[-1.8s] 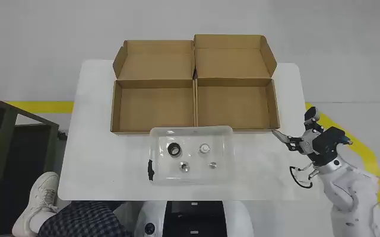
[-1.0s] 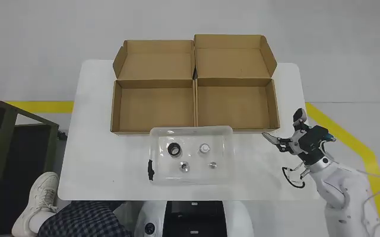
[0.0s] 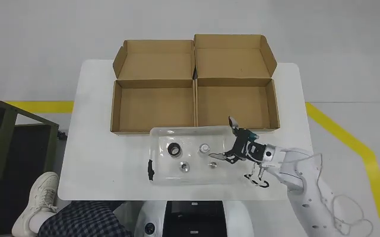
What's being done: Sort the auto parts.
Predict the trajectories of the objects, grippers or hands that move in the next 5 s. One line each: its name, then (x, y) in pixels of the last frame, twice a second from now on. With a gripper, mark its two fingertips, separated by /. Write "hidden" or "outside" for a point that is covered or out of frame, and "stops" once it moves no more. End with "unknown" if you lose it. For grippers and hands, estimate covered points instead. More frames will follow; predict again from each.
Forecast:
white spray bottle: (204, 149) (204, 149) (204, 149) (204, 149) (205, 142) (207, 130) (215, 121) (224, 111) (229, 103) (223, 101) (217, 98)
robot's right gripper: (209, 158)/(225, 120) (200, 171)/(210, 131) (198, 169)/(206, 136) (199, 156)/(203, 142) (199, 152)/(201, 141) (202, 136)/(207, 124) (214, 126)/(219, 111) (233, 112)/(239, 96) (226, 112)/(232, 97) (213, 109)/(219, 98) (213, 101)/(220, 93)

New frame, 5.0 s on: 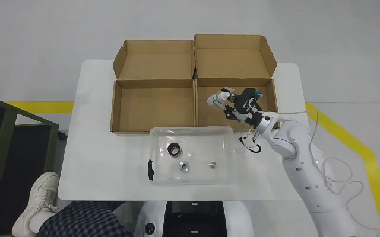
white spray bottle: (217, 98) (215, 100) (213, 102) stops
robot's right gripper: (213, 101)/(220, 93) (209, 103)/(214, 95) (205, 107)/(212, 96) (204, 112)/(222, 83) (202, 134)/(217, 91) (204, 167)/(210, 123) (210, 175)/(211, 134) (211, 173)/(210, 138) (212, 173)/(210, 143) (212, 173)/(209, 153) (209, 167)/(208, 162)

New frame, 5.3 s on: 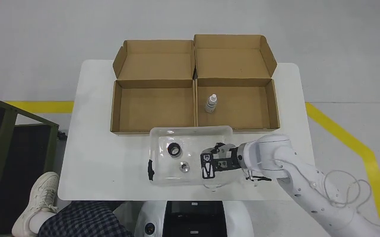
small metal sensor with yellowish plug: hidden (205, 134) (220, 123) (229, 121) (226, 124) (221, 123) (231, 109) (233, 106) (229, 110) (226, 111) (224, 118)
robot's right gripper: (206, 160)/(205, 155) (201, 138)/(203, 132) (216, 127)/(219, 119) (226, 129)/(230, 120) (226, 128)/(229, 119) (216, 126)/(219, 119) (228, 110)/(231, 105) (229, 106)/(231, 101) (223, 112)/(225, 108) (219, 115)/(224, 101) (217, 116)/(226, 91)

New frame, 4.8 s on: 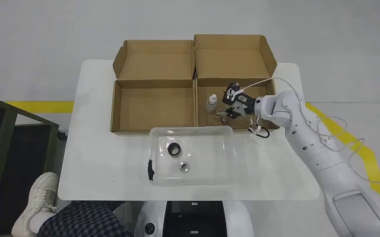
silver metal bushing: (185, 167) (185, 167) (185, 167) (185, 167) (185, 167) (185, 167) (185, 167) (185, 167) (185, 165) (187, 155) (194, 135)
robot's right gripper: (216, 116)/(225, 94) (219, 118)/(229, 89) (207, 150)/(213, 114) (195, 172)/(196, 135) (191, 173)/(191, 140) (188, 178)/(186, 147) (184, 178)/(183, 154) (181, 175)/(180, 162) (181, 172)/(180, 160) (184, 165)/(183, 152) (190, 143)/(191, 129)

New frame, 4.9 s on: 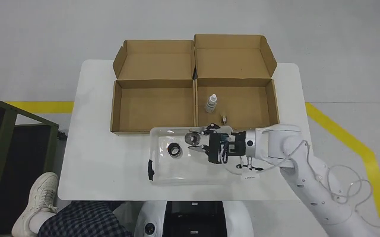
small metal sensor with yellowish plug: (224, 119) (224, 119) (224, 119) (224, 119) hidden hidden hidden hidden hidden hidden (232, 119)
silver metal bushing: (192, 139) (201, 120) (208, 116) (205, 116) (194, 112) (188, 109) (186, 110) stops
robot's right gripper: (188, 147)/(189, 133) (196, 129)/(198, 114) (202, 124)/(206, 108) (202, 124)/(205, 109) (187, 118)/(190, 105) (180, 110)/(184, 99) (178, 111)/(182, 101) (177, 114)/(180, 104) (178, 115)/(182, 102) (174, 114)/(178, 97) (164, 141)/(165, 119)

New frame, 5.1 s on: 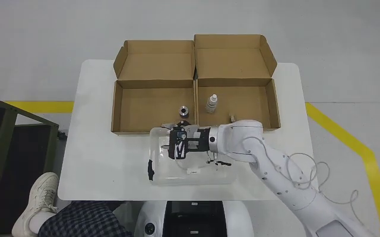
black cylindrical part: (175, 150) (175, 150) (175, 150) (175, 150) (171, 151) (169, 150) (171, 139) (187, 117) (204, 107) (209, 103) (203, 105)
robot's right gripper: (162, 149)/(163, 126) (168, 162)/(168, 137) (173, 166)/(173, 135) (172, 164)/(172, 137) (168, 160)/(168, 144) (166, 161)/(165, 144) (167, 150)/(167, 130) (182, 129)/(186, 106) (196, 119)/(203, 95) (202, 115)/(210, 91) (196, 116)/(203, 93)

